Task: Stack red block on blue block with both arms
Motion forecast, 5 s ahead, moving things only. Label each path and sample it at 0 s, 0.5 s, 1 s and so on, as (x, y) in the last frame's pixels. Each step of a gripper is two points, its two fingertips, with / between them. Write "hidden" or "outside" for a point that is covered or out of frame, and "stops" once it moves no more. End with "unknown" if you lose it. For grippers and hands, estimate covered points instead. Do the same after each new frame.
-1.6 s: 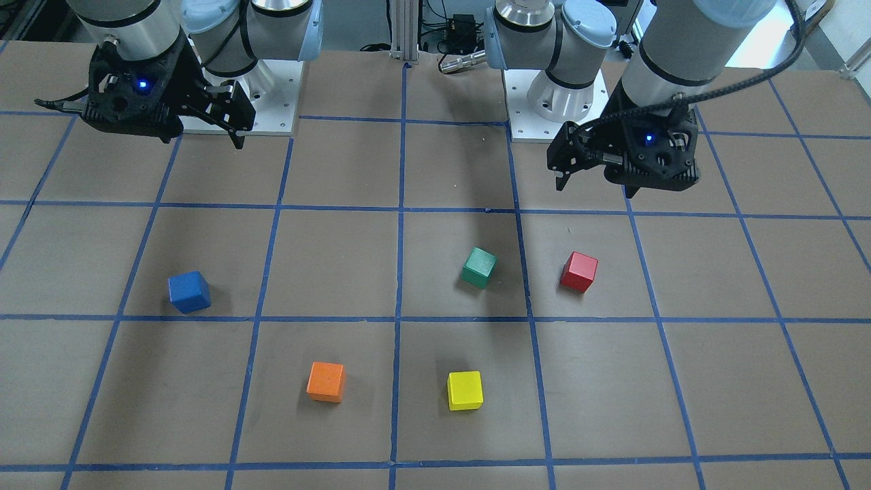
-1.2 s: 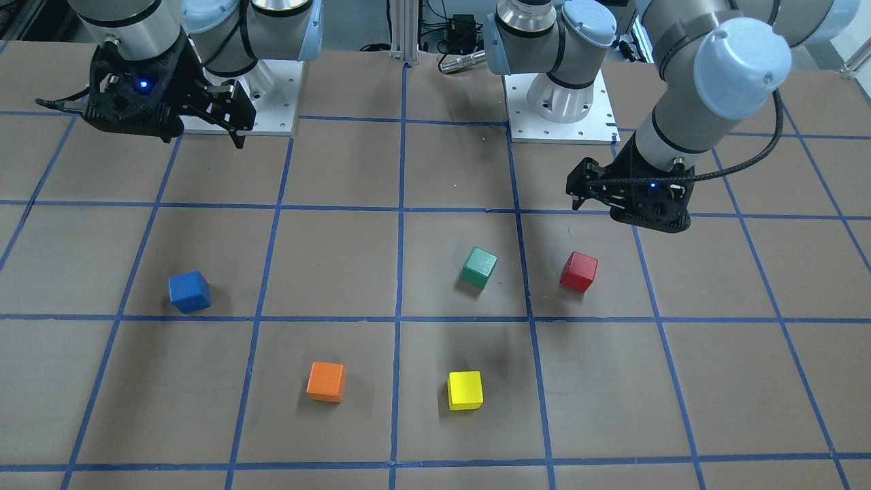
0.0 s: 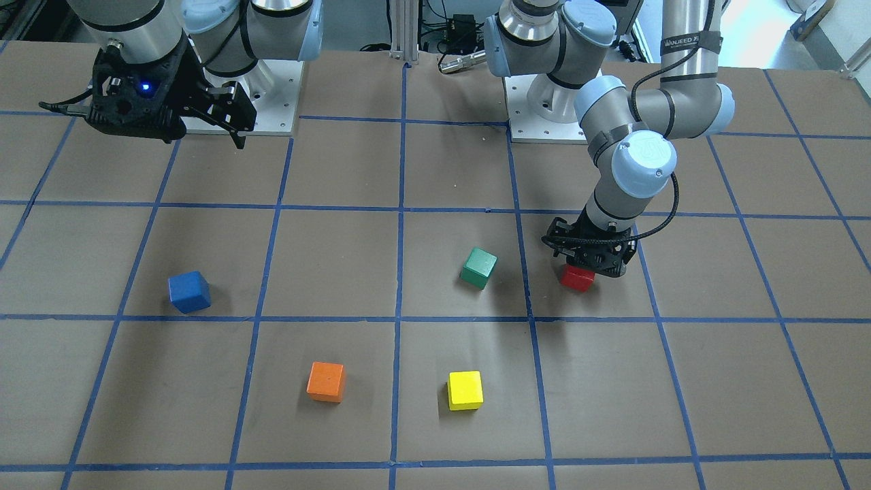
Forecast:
red block: (578, 271) (562, 279) (545, 286) (509, 295) (457, 304) (405, 313) (396, 314) stops
robot's left gripper: (600, 266)/(557, 254) (595, 274)/(568, 268) (584, 281)/(555, 276) (497, 288)/(466, 285) (435, 299)/(406, 297) (414, 312)/(386, 312) (432, 310)/(382, 309) (538, 285)/(482, 277) (605, 225)/(544, 216) (625, 196)/(559, 192) (625, 195)/(558, 191)
robot's right gripper: (241, 145)/(175, 139) (242, 144)/(176, 139) (241, 145)/(175, 140) (241, 146)/(175, 140) (241, 148)/(176, 142) (240, 149)/(174, 142) (236, 151)/(171, 145) (246, 184)/(180, 179) (333, 248)/(272, 244) (391, 273)/(336, 270) (413, 292)/(362, 290)

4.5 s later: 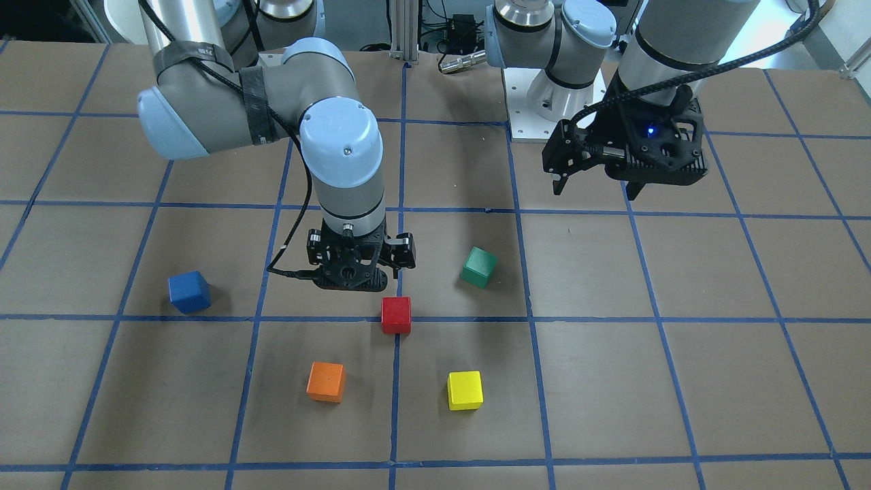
red block: (396, 314) (396, 314) (396, 315) (397, 318) (346, 301) (275, 277) (204, 253) (179, 266) (166, 277) (174, 282) (174, 282)
robot's right gripper: (391, 273)/(336, 270) (413, 292)/(362, 290) (421, 303)/(372, 302) (411, 306)/(383, 306) (404, 302)/(373, 301) (322, 270)/(287, 268) (227, 241)/(192, 244) (175, 246)/(142, 253) (183, 266)/(151, 272) (189, 269)/(158, 276) (190, 268)/(155, 276)

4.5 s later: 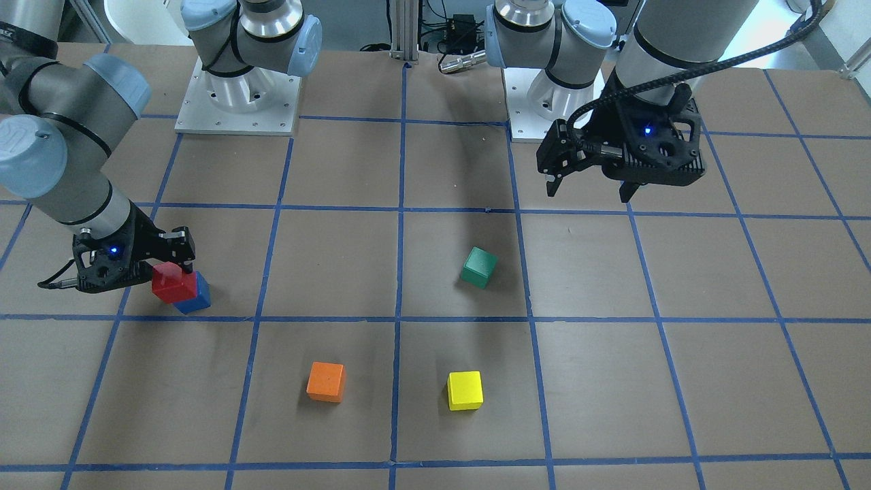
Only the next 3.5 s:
robot's right gripper: (189, 269)/(158, 276) (190, 268)/(155, 276) (187, 251)/(131, 262) (166, 195)/(104, 201) (174, 159)/(109, 157) (237, 152)/(172, 147) (254, 145)/(189, 141) (254, 144)/(190, 141)

